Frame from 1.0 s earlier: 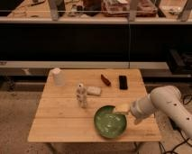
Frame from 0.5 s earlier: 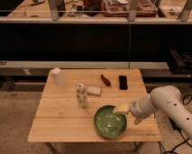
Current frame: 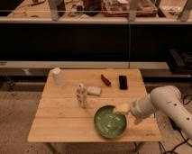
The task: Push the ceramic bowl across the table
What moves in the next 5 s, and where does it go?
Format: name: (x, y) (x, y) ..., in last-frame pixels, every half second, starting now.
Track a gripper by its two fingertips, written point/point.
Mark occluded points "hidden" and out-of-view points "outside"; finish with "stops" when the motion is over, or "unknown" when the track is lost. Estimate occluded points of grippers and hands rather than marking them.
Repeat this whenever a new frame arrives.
robot's right gripper: (133, 122)/(114, 113) (133, 122)/(114, 113) (133, 122)/(114, 113) (137, 116)/(120, 108) (152, 106)/(146, 104) (145, 114)/(144, 114) (134, 115)/(133, 114) (124, 112)/(123, 112) (126, 111)/(124, 111) (129, 114)/(128, 114) (130, 120)/(128, 119)

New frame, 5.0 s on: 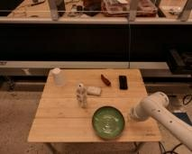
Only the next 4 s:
green ceramic bowl: (108, 122) (103, 122) (98, 121) (93, 121) (86, 120) (77, 121) (69, 121) (60, 122) (54, 123)
robot's right gripper: (130, 120)/(128, 119) (125, 124)/(124, 124) (118, 123)/(117, 122) (112, 122)/(111, 122) (107, 122)/(105, 122) (96, 122)/(95, 122) (89, 123)/(88, 123) (81, 122)/(79, 122) (75, 121)/(74, 121)

